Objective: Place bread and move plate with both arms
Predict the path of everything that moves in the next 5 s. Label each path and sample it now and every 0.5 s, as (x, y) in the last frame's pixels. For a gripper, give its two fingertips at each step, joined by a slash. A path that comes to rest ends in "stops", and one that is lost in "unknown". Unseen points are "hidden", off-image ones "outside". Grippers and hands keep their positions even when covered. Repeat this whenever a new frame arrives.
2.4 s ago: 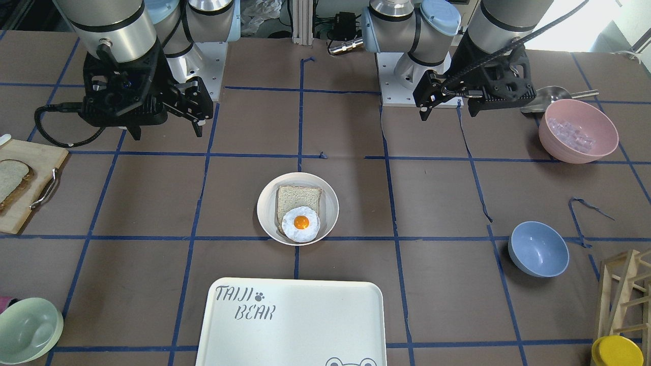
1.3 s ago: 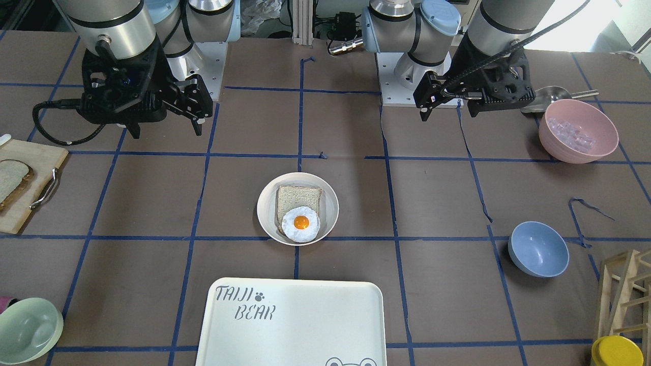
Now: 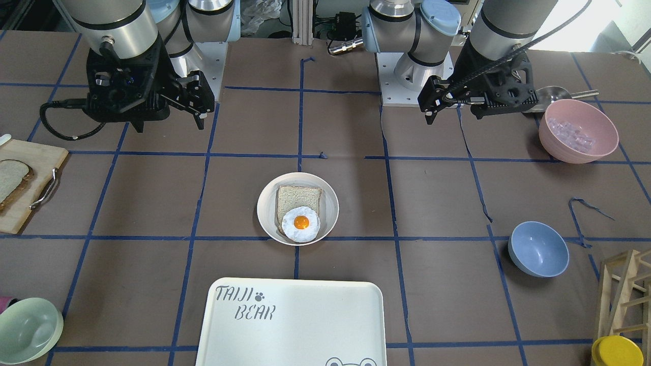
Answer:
robot's right gripper: (199, 125)/(144, 128) (152, 145)/(98, 140) (60, 178)/(12, 165) (16, 203)/outside (16, 193)/outside (20, 190)/outside (23, 191)/outside (20, 191)/(4, 186) (22, 191)/(7, 187) (16, 188)/(11, 187) (1, 175)/outside

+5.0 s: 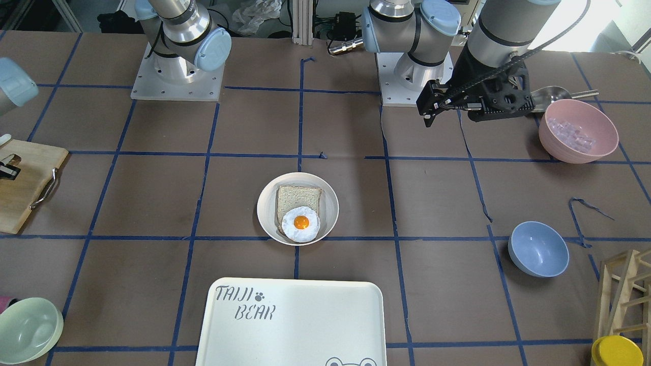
bread slice with brown crust: hidden hidden hidden hidden (125, 197) (201, 204) (277, 210) (282, 211) (283, 212) (284, 212) (291, 212)
robot's right gripper: (1, 175)/outside outside outside (32, 170)/(31, 170) (146, 172)/(145, 172) (253, 177)/(252, 177) (289, 185)/(289, 185) (289, 183)/(289, 183) (290, 187)/(290, 186) (293, 187)/(293, 187) (313, 196)/(301, 195)

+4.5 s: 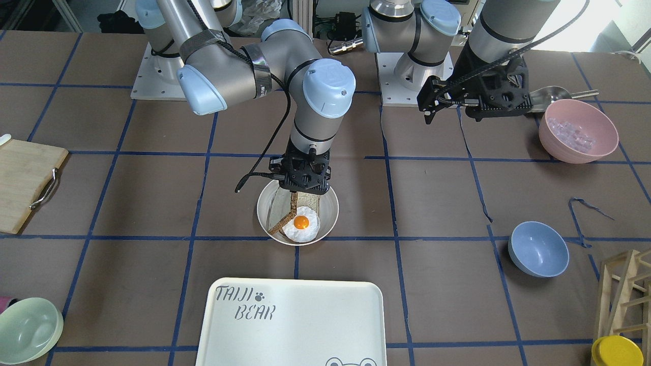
bread slice with brown crust: (284, 212) (290, 212) (297, 211) (301, 210) (301, 210) (301, 210) (301, 210) (301, 211) (299, 211) (298, 212) (303, 219)
robot's left gripper: (473, 118)/(428, 121) (473, 119)/(428, 121) (471, 121)/(426, 123) (468, 122)/(424, 125) (463, 145)/(420, 148) (420, 192)/(381, 190) (375, 212)/(347, 207) (357, 216)/(335, 212) (348, 215)/(329, 211) (339, 214)/(332, 213) (337, 216)/(335, 215)
robot's right gripper: (293, 187)/(292, 187) (311, 195)/(302, 194) (317, 201)/(280, 199) (246, 202)/(199, 204) (206, 167)/(154, 173) (204, 135)/(151, 141) (208, 129)/(157, 135) stops

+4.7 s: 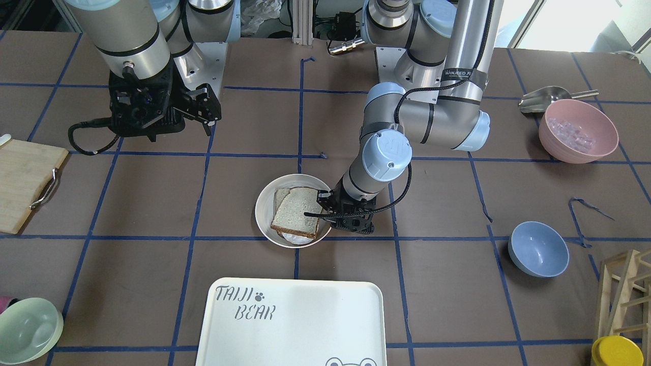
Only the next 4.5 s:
bread slice with brown crust: (297, 212) (308, 226) (319, 239) (315, 268) (305, 304) (297, 326) (293, 327) stops
round white plate: (296, 210) (306, 224) (315, 238) (311, 266) (300, 300) (293, 322) (289, 323) stops
bread slice with fried egg: (295, 213) (305, 228) (314, 242) (310, 270) (299, 304) (291, 325) stops
robot's left gripper: (334, 214)/(333, 214) (341, 219)/(340, 219) (358, 232)/(356, 232) (365, 271)/(363, 271) (355, 313)/(354, 313) (336, 326)/(334, 325) (345, 326)/(325, 323) (388, 300)/(347, 295) (441, 235)/(394, 230) (460, 171)/(413, 166)
robot's right gripper: (208, 131)/(157, 136) (205, 132)/(155, 137) (205, 135)/(154, 140) (205, 137)/(154, 142) (206, 138)/(155, 143) (205, 138)/(154, 143) (205, 138)/(154, 143) (205, 138)/(155, 143) (203, 143)/(152, 148) (202, 149)/(148, 154)

